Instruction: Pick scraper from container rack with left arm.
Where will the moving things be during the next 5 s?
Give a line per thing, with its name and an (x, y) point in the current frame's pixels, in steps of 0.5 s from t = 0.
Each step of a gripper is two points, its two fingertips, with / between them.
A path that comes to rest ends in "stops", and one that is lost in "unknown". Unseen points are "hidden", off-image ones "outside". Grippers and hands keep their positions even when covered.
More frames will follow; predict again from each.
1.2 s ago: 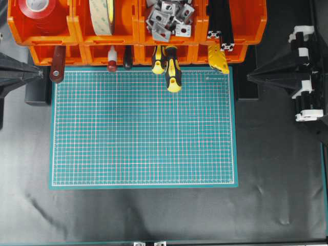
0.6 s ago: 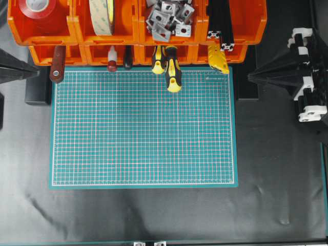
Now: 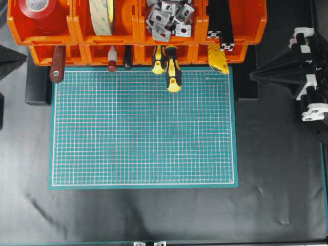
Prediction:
scraper with wooden handle: (60, 44) (60, 44) (60, 44) (60, 44) (60, 44) (60, 42) (60, 51) (81, 86) (117, 135) (135, 120) (145, 112)
robot's left gripper: (25, 55)/(25, 59) (43, 82)/(43, 85) (50, 85)/(51, 92) (59, 59)/(64, 97) (56, 51)/(62, 88) (59, 63)/(62, 80) (51, 71)/(53, 83) (32, 111)/(34, 124) (96, 152)/(95, 163) (138, 134)/(134, 143) (141, 126)/(137, 135)
robot's right gripper: (251, 78)/(251, 72) (252, 79)/(251, 74) (252, 81)/(251, 75) (253, 80)/(252, 75) (253, 82)/(253, 76) (254, 83)/(253, 77) (254, 83)/(253, 77) (256, 82)/(255, 76) (258, 81)/(257, 75) stops

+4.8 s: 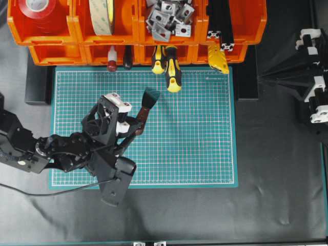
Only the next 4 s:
scraper with wooden handle: (146, 111) (145, 114) (141, 121) (133, 127) (130, 127) stops
robot's left gripper: (142, 123)/(139, 132) (140, 128)/(136, 137) (134, 122)/(128, 156) (110, 136)/(109, 174) (80, 116)/(80, 161) (20, 53)/(22, 103) outside outside/(1, 79) (1, 32)/(4, 81)

